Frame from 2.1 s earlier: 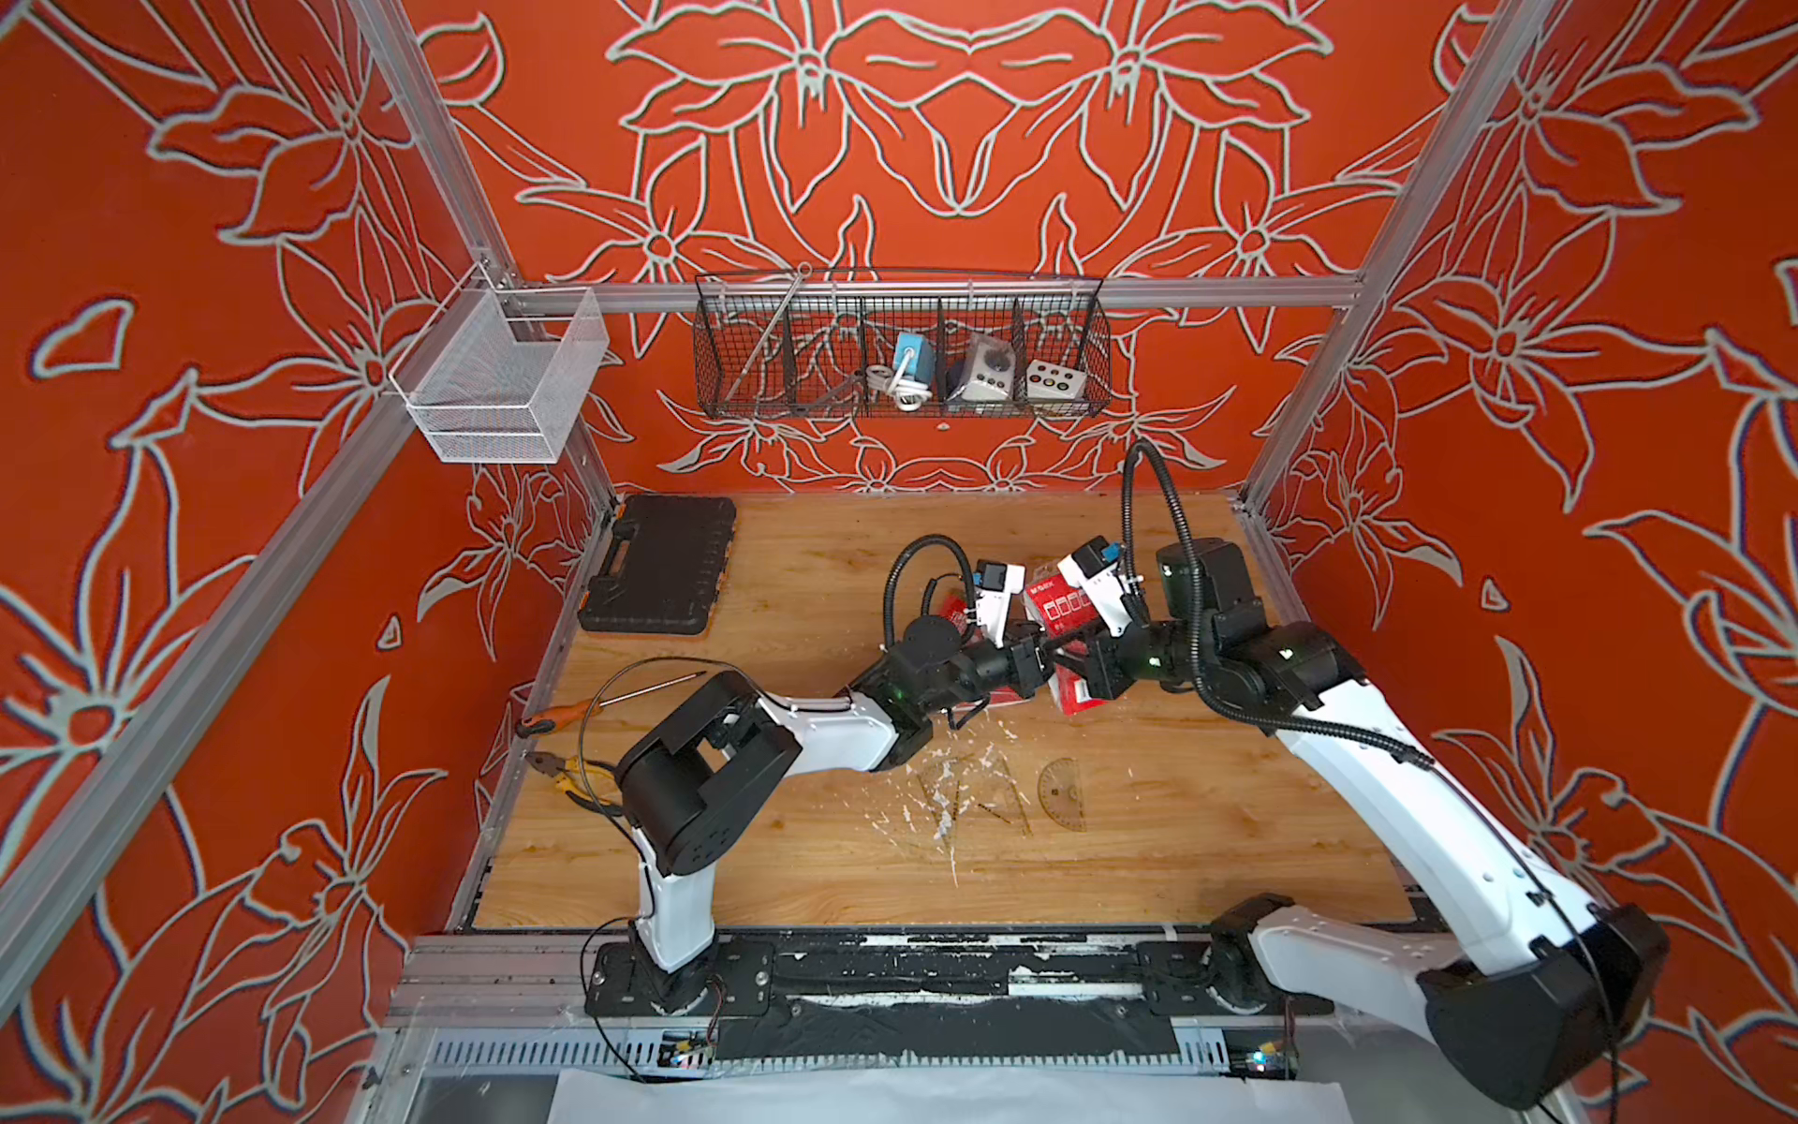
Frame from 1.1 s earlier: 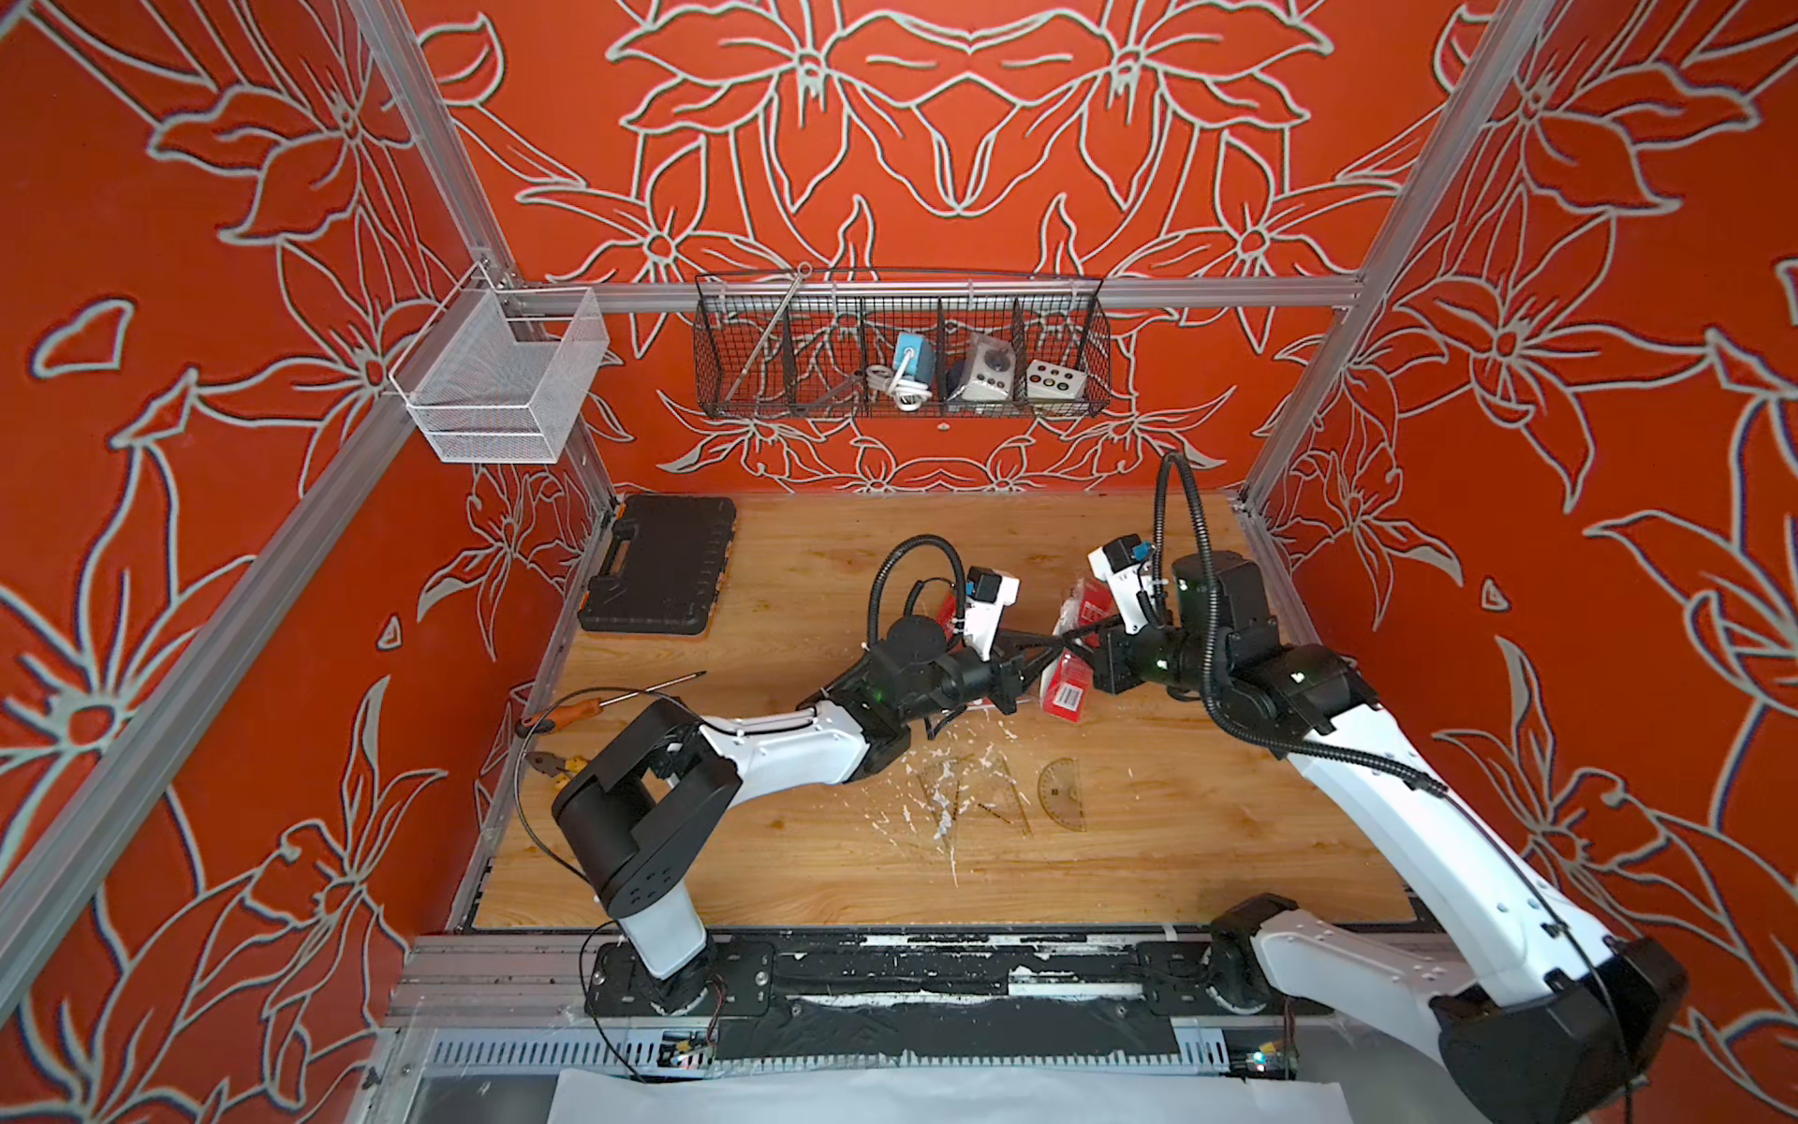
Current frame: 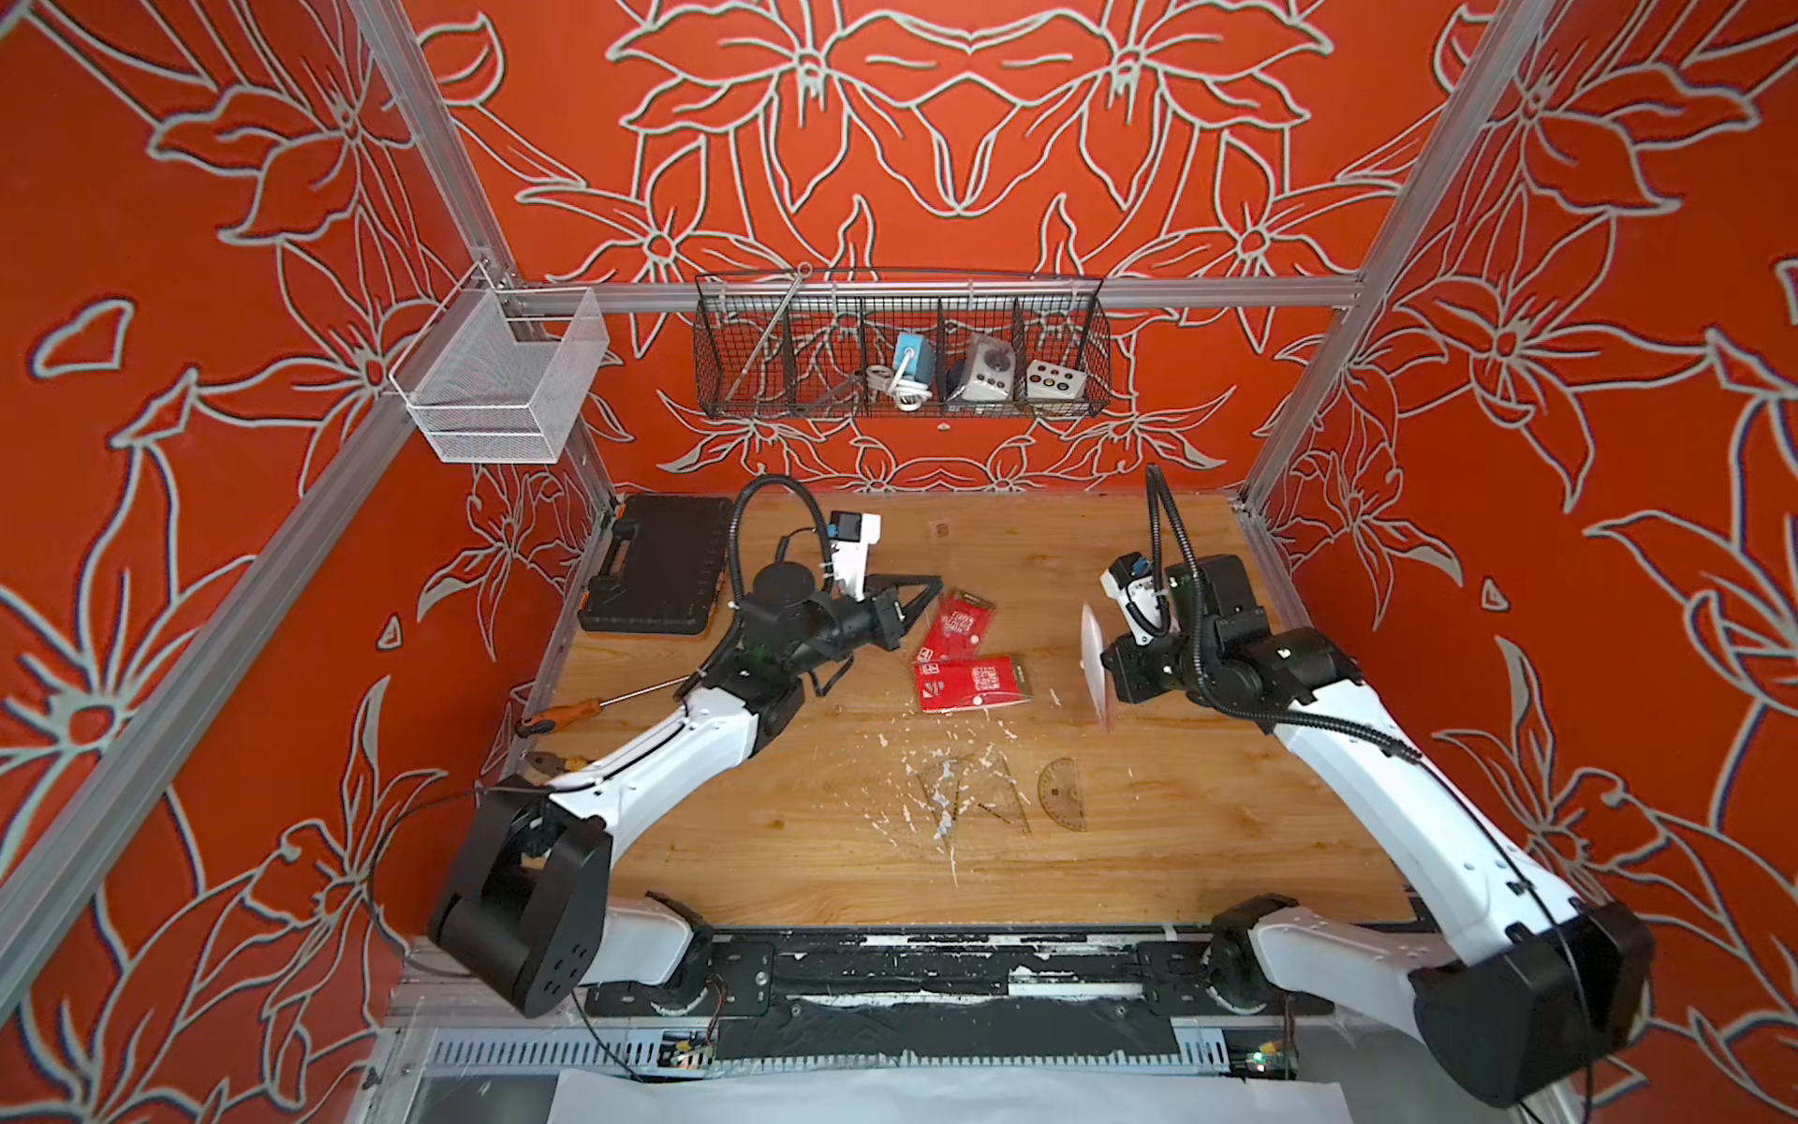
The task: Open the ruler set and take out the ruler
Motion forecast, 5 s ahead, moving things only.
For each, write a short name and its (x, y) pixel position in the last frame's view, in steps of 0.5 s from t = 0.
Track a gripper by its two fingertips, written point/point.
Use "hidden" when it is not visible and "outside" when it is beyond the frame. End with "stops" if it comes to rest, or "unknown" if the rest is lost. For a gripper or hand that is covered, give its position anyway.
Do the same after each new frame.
red ruler set package: (1093, 663) (1152, 683) (1183, 739) stops
red ruler set package: (972, 683) (972, 683) (972, 683) (972, 683) (972, 683) (972, 683) (972, 683) (969, 683) (958, 674) (955, 649) (955, 618)
clear straight ruler: (944, 584) (893, 753) (885, 781) stops
robot's left gripper: (942, 585)/(942, 585) (884, 746)/(884, 746) (881, 766)/(881, 766) (869, 771)/(878, 769) (872, 691)/(889, 689) (927, 650)/(947, 650) (933, 672)/(950, 672) (937, 672)/(952, 671) (940, 672)/(953, 671) (941, 672)/(955, 672) (931, 615)/(954, 615)
robot's right gripper: (1104, 659)/(1107, 658) (1159, 680)/(1162, 679) (1153, 721)/(1160, 721) (1136, 712)/(1157, 711) (1103, 685)/(1130, 683) (1064, 678)/(1088, 680) (1030, 691)/(1052, 694) (1017, 693)/(1037, 696) (1010, 683)/(1018, 684) (1002, 674)/(1003, 674) (1000, 656)/(1001, 656)

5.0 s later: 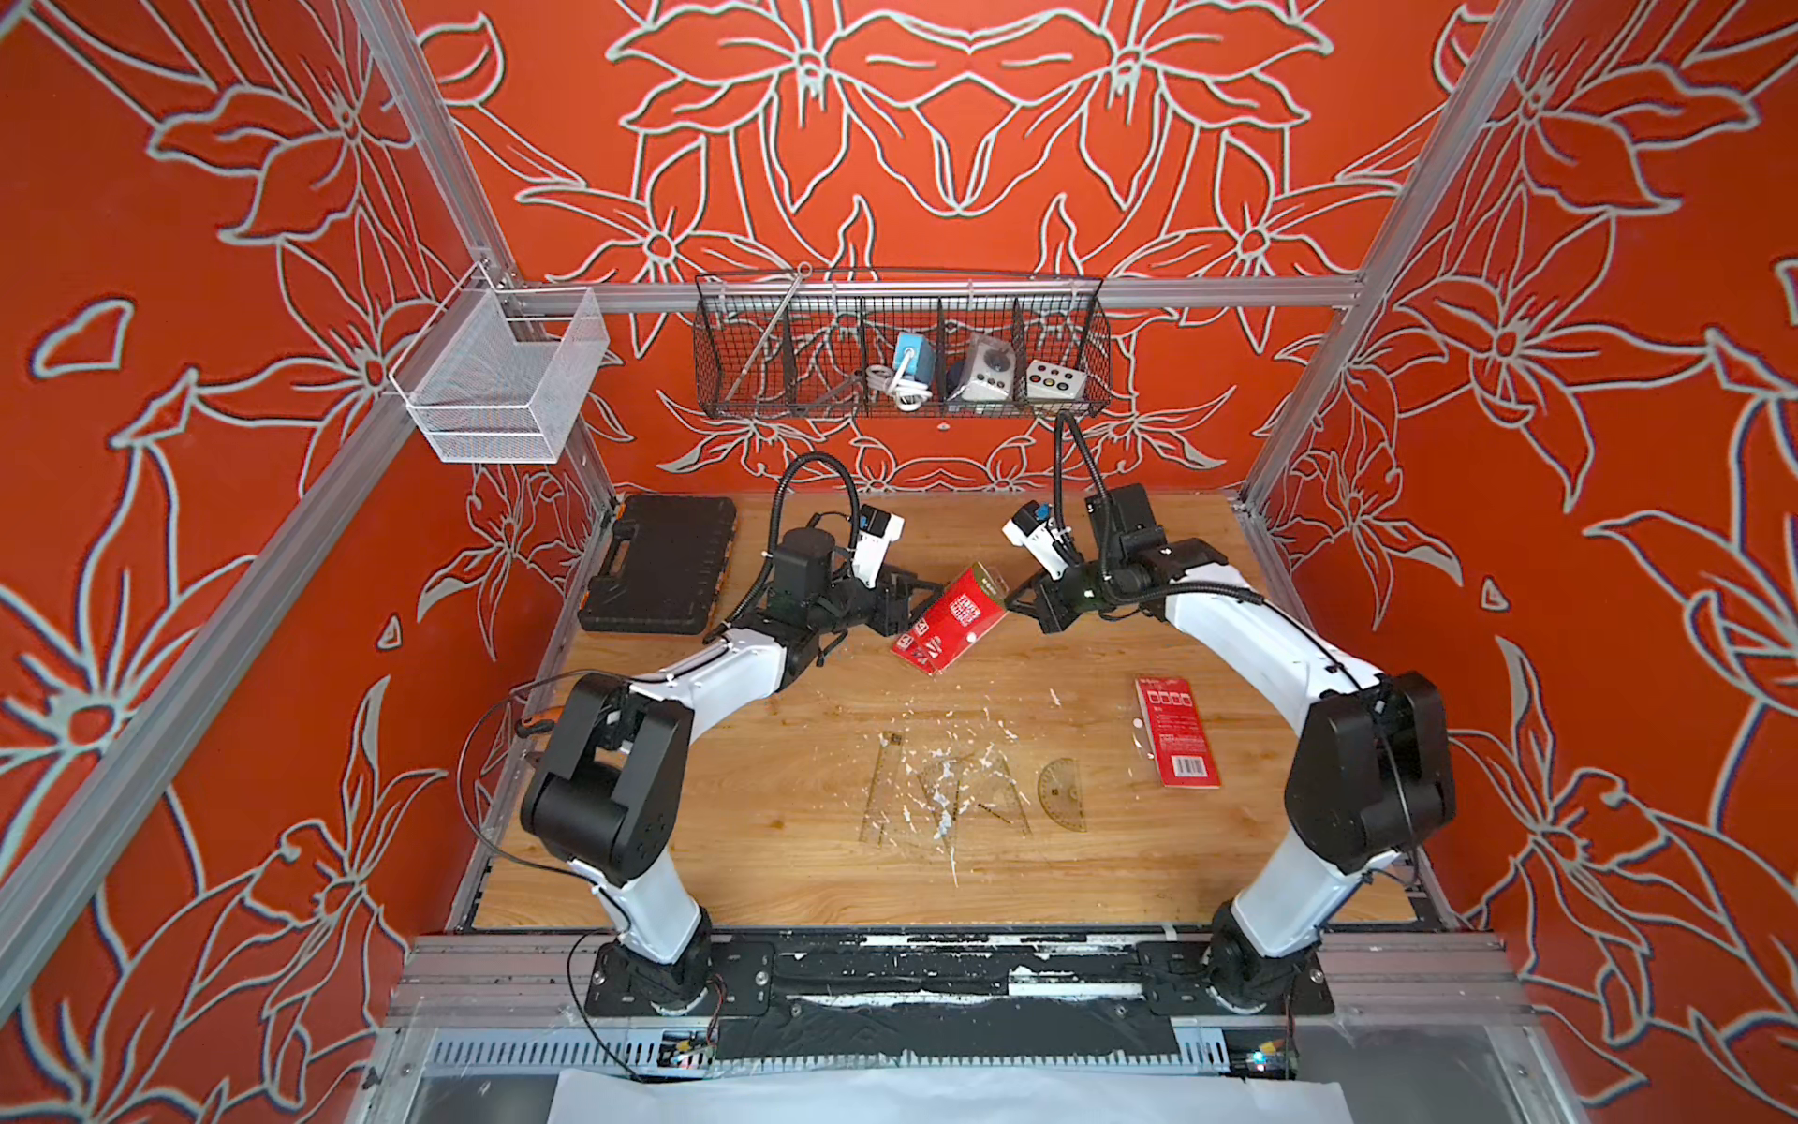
red ruler set package: (955, 618) (960, 630) (961, 634) (961, 635) (961, 635) (961, 635) (959, 637) (960, 638) (940, 595) (925, 586) (931, 601)
robot's left gripper: (931, 615)/(954, 615) (911, 586)/(937, 590) (916, 583)/(937, 599) (934, 596)/(948, 619) (942, 607)/(952, 631) (951, 618)/(957, 641) (957, 630)/(959, 639) (959, 641)/(960, 643) (935, 590)/(936, 592) (921, 585)/(924, 585) (928, 604)/(930, 604)
robot's right gripper: (1000, 656)/(1001, 656) (1001, 609)/(1002, 609) (1009, 611)/(1009, 610) (1012, 618)/(1013, 618) (1011, 615)/(1012, 614) (1009, 615)/(1010, 614) (1006, 615)/(1007, 614) (1009, 609)/(1010, 607) (1007, 606)/(1036, 586) (987, 608)/(1018, 594) (951, 610)/(978, 598)

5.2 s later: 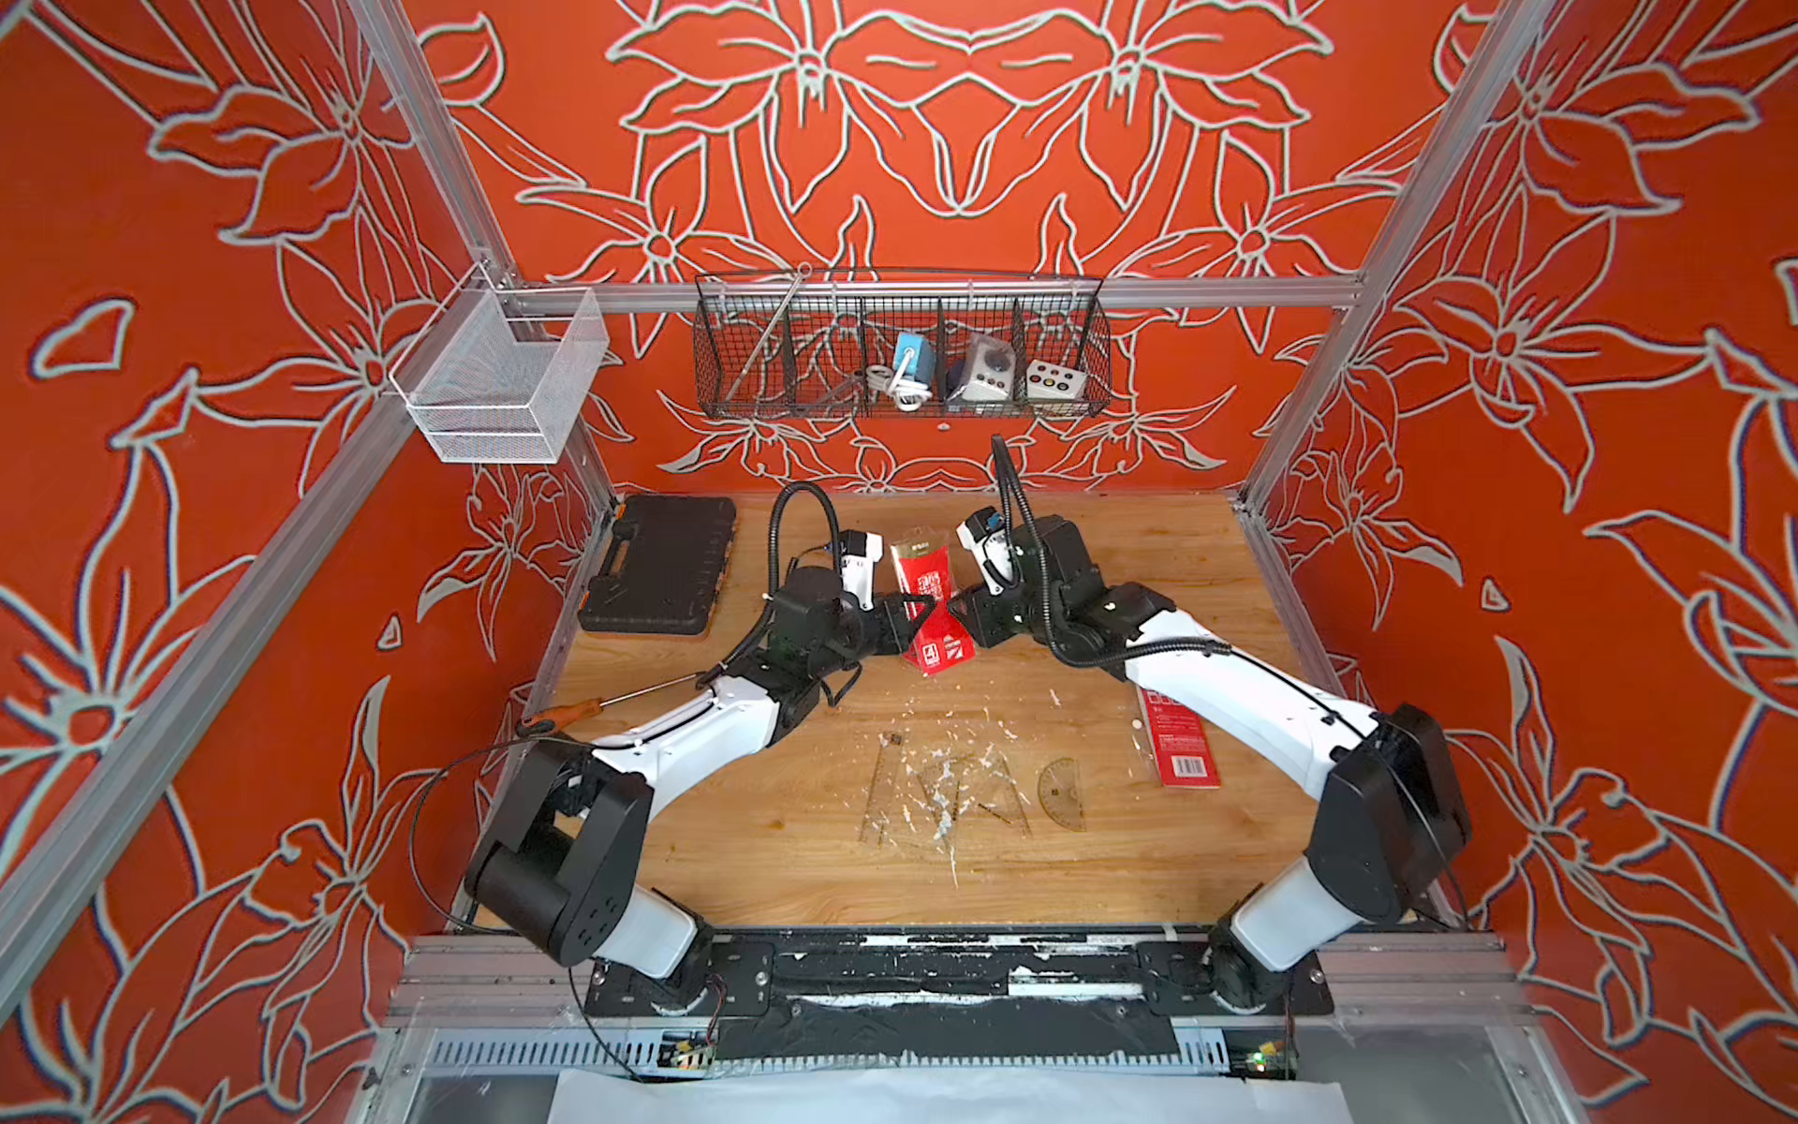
red ruler set package: (933, 607) (930, 607) (929, 608) (938, 613) (939, 620) (938, 624) (940, 624) (942, 624) (944, 624) (970, 628) (996, 632)
robot's left gripper: (930, 603)/(933, 602) (928, 600)/(930, 600) (928, 607)/(930, 607) (933, 608)/(936, 608) (939, 612)/(941, 613) (935, 628)/(937, 628) (938, 628)/(940, 628) (940, 629)/(942, 630) (938, 623)/(940, 624) (924, 599)/(941, 602) (983, 596)/(988, 598)
robot's right gripper: (949, 604)/(971, 595) (957, 597)/(958, 597) (960, 601)/(961, 600) (969, 600)/(970, 600) (987, 596)/(990, 596) (983, 603)/(1010, 592) (961, 627)/(987, 614) (976, 618)/(981, 616) (976, 614)/(977, 613) (1030, 613)/(1031, 613) (1028, 632)/(1029, 632)

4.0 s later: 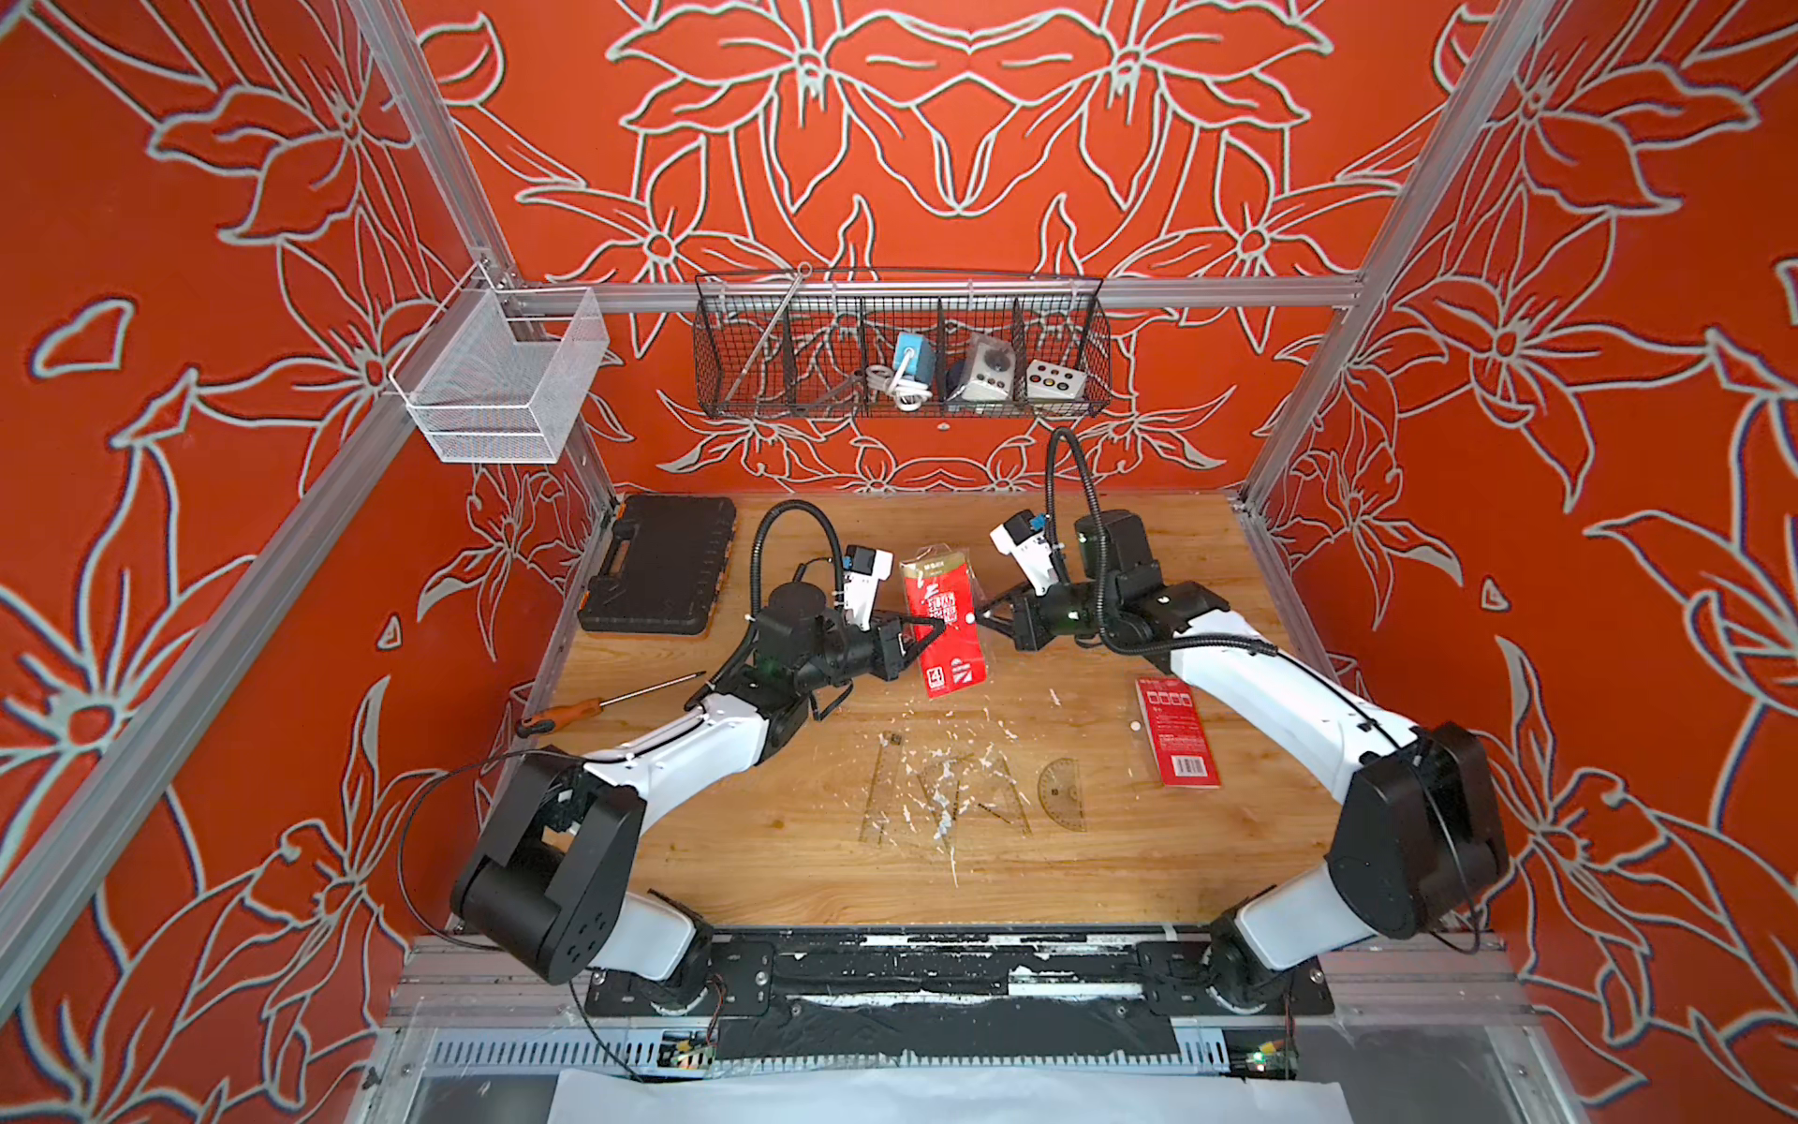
red ruler set package: (944, 624) (970, 628) (996, 632) (1018, 635) (1021, 636) (1025, 638) (1023, 642) (1024, 643) (1036, 642) (1047, 645) (1055, 653)
robot's left gripper: (938, 623)/(940, 624) (924, 599)/(941, 602) (983, 596)/(988, 598) (1025, 620)/(1027, 621) (1030, 615)/(1031, 615) (1021, 616)/(1021, 617) (1017, 650)/(1018, 651) (1020, 661)/(1029, 664) (1037, 666)/(1044, 668) (1039, 666)/(1039, 666) (1032, 639)/(1033, 639)
robot's right gripper: (976, 614)/(977, 613) (1030, 613)/(1031, 613) (1028, 632)/(1029, 632) (1029, 632)/(1030, 632) (1030, 633)/(1032, 633) (1034, 635)/(1035, 635) (1035, 642)/(1037, 642) (1036, 646)/(1037, 645) (1037, 644)/(1038, 643) (1042, 647)/(1044, 646) (1057, 658)/(1059, 657)

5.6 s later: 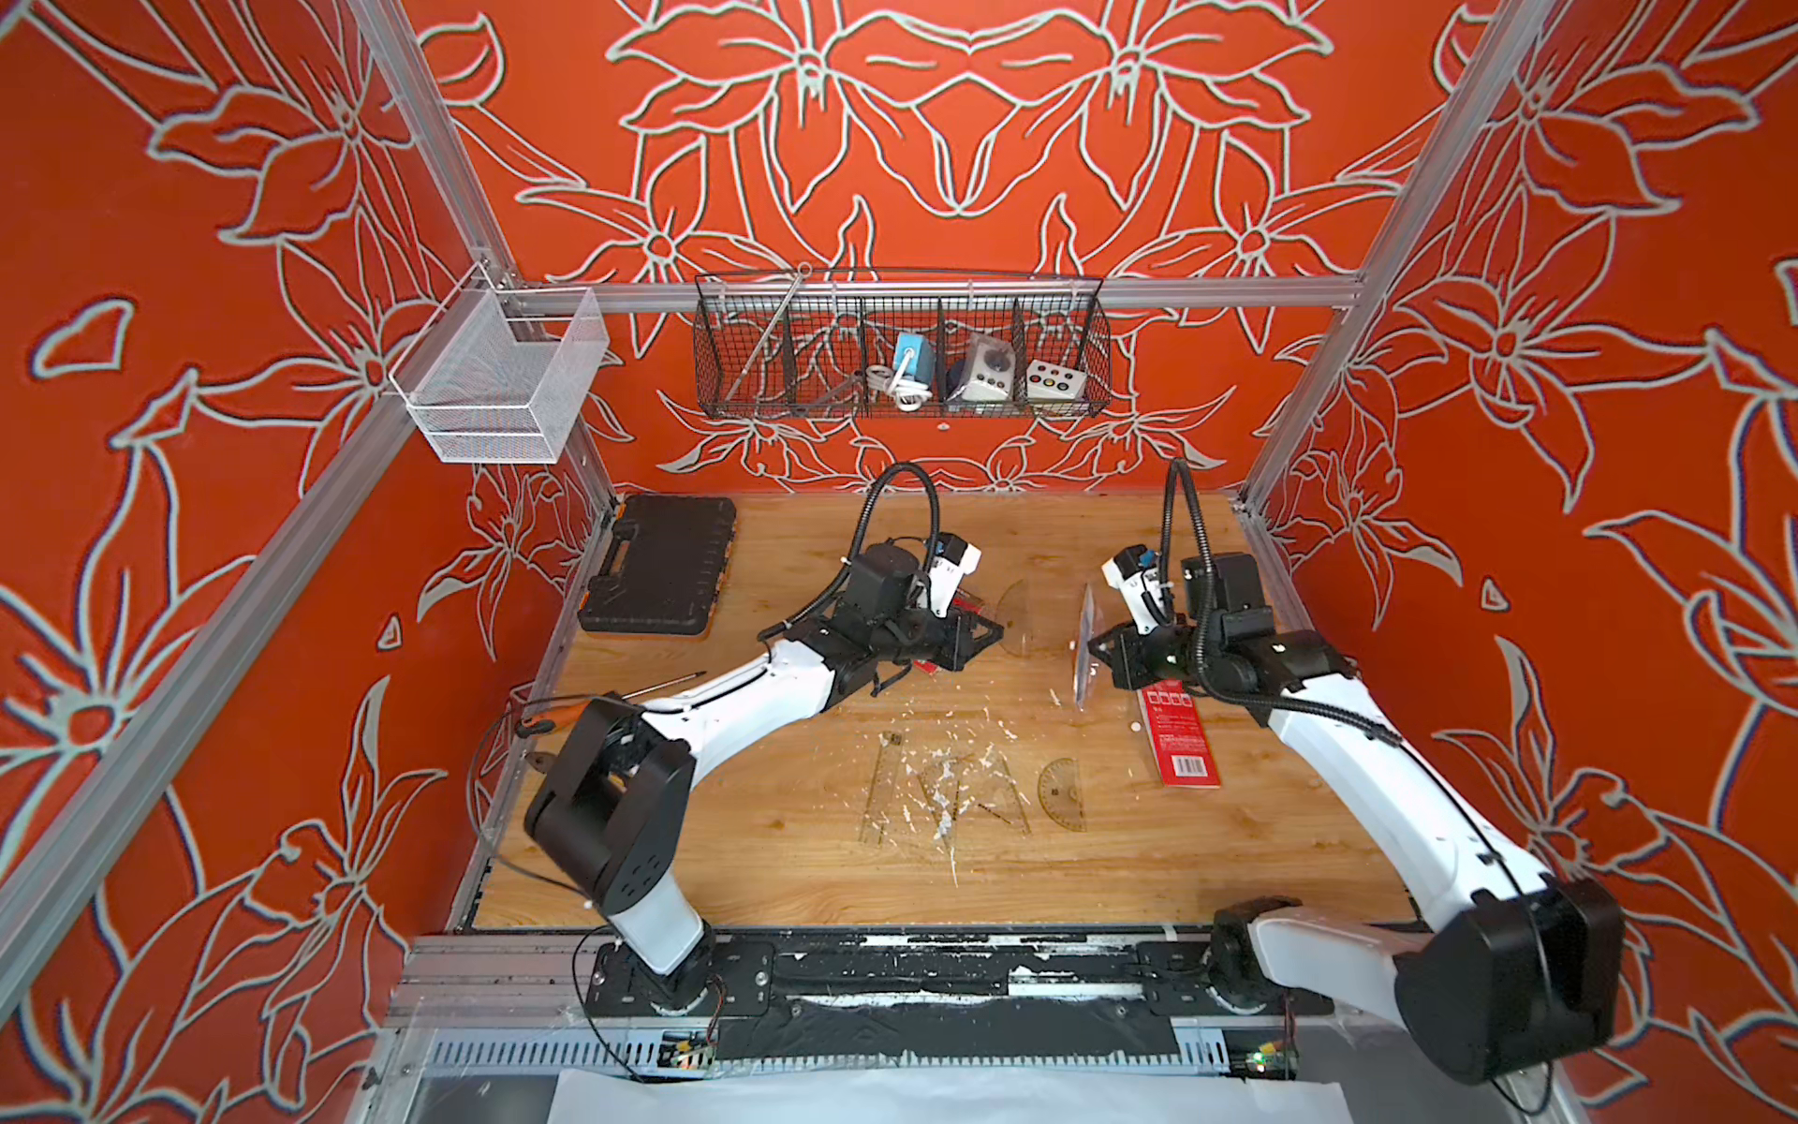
clear protractor: (1014, 621) (1042, 691) (1059, 700) stops
robot's left gripper: (1001, 633)/(1002, 633) (1028, 684)/(1028, 684) (1046, 694)/(1046, 694) (1034, 685)/(1042, 686) (1034, 615)/(1041, 617) (1070, 639)/(1071, 639) (1082, 656)/(1082, 656) (1076, 654)/(1076, 655) stops

